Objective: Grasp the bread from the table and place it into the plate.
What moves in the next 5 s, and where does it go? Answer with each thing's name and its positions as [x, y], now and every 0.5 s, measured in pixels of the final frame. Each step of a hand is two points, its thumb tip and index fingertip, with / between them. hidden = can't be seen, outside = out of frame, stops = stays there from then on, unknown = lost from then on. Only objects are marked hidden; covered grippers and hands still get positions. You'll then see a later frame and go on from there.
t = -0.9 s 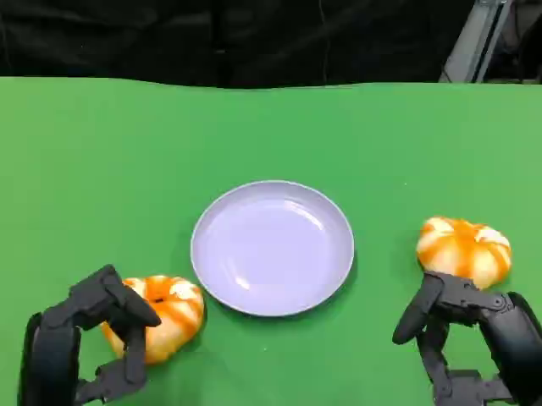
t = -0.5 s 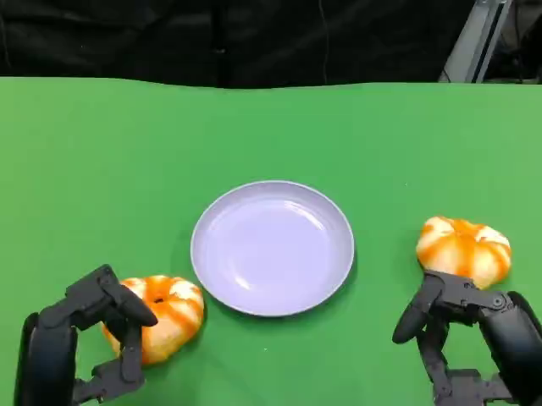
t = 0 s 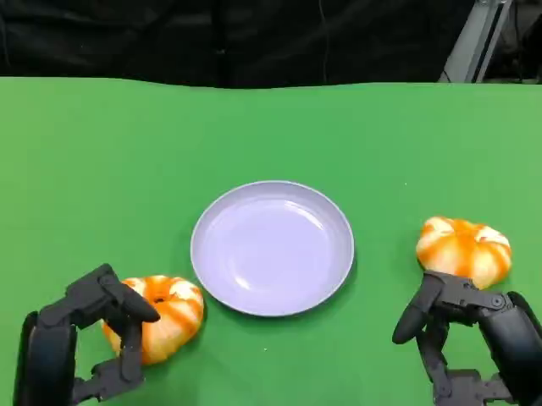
orange-striped bread bun: [153, 319] [153, 319] [154, 316] [164, 302] [188, 271] [211, 240] [247, 233] [255, 249] [255, 269] stops
left robot hand: [133, 323]/[158, 318] [165, 370]/[159, 265] [170, 364]/[176, 271] [181, 345]/[194, 266] [198, 308]/[216, 245] [215, 272]/[237, 225] [252, 269]/[277, 213] [246, 278]/[267, 199] [229, 289]/[244, 184] [176, 306]/[202, 249] [123, 322]/[160, 315]
right robot hand: [426, 331]/[396, 341] [424, 332]/[395, 342] [422, 334]/[392, 343] [419, 336]/[389, 345] [416, 339]/[387, 348] [414, 342]/[384, 351] [411, 346]/[381, 356] [409, 348]/[379, 358] [409, 349]/[379, 359] [413, 347]/[383, 357] [418, 344]/[388, 354]

